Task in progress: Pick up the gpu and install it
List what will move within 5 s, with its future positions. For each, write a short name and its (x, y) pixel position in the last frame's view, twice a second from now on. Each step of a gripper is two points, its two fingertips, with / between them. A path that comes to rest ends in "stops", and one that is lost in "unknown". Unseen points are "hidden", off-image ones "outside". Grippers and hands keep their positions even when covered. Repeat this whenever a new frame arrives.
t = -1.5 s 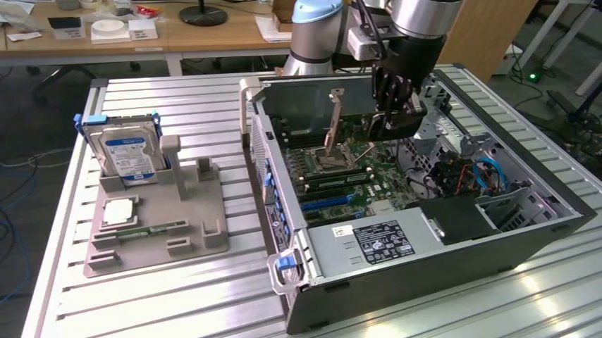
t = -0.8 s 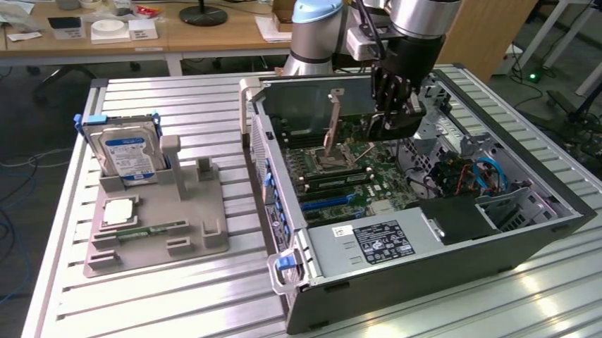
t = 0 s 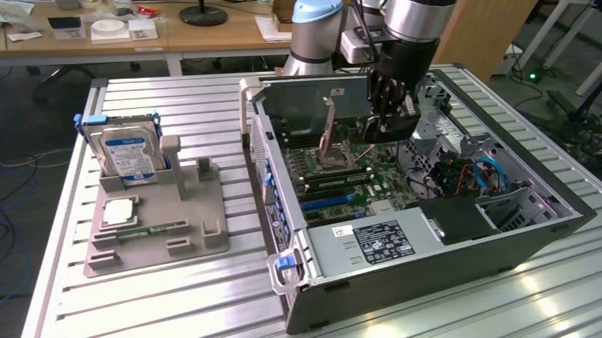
black graphics card: (372, 125) (369, 129) (366, 134) (363, 138) (360, 142) (358, 144) (355, 148) (352, 152) (349, 157) (347, 161) (344, 165)
gripper: (374, 131)/(378, 138) (373, 134)/(377, 141) (369, 138)/(373, 145) (368, 143)/(372, 150) (364, 147)/(368, 154) (362, 149)/(365, 156) (357, 151)/(361, 159) (356, 155)/(360, 162) (354, 159)/(358, 166) (348, 163)/(351, 171) (348, 168)/(351, 176)

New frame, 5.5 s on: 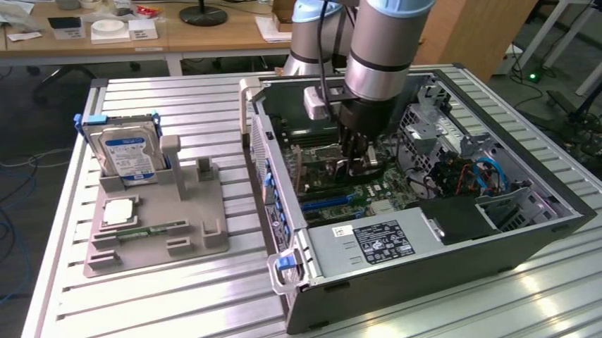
black graphics card: (341, 169) (340, 173) (338, 176) (336, 178) (335, 180) (334, 181) (333, 183) (332, 184) stops
gripper: (346, 172)/(349, 180) (342, 176)/(346, 184) (342, 179)/(345, 188) (340, 181)/(343, 189) (339, 183)/(342, 191) (338, 184)/(341, 192) (337, 185)/(340, 193) (335, 186)/(338, 194) stops

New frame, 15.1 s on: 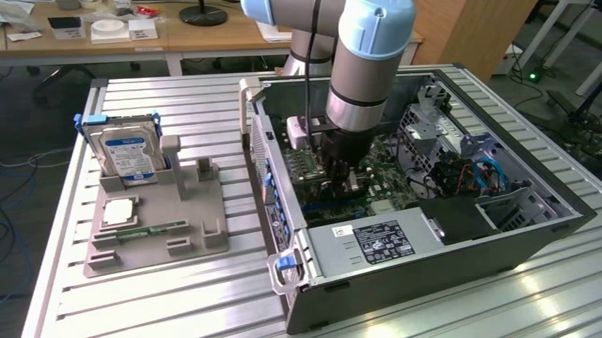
gripper: (330, 192)/(333, 201) (329, 194)/(332, 202) (329, 195)/(332, 203) (329, 195)/(332, 203) (329, 194)/(332, 203) (330, 188)/(334, 199) (332, 180)/(337, 191) (334, 173)/(339, 184) (335, 174)/(338, 183) stops

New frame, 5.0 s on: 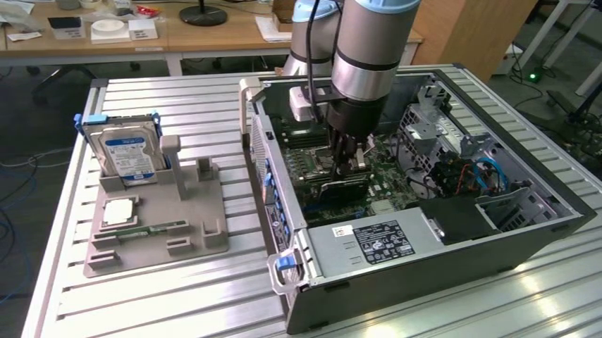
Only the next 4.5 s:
gripper: (336, 179)/(336, 179) (336, 179)/(336, 179) (336, 179)/(336, 179) (331, 180)/(331, 180) (326, 179)/(326, 179) (327, 173)/(327, 174) (324, 173)/(324, 173) (320, 173)/(320, 174) (317, 174)/(317, 174) (313, 174)/(313, 174)

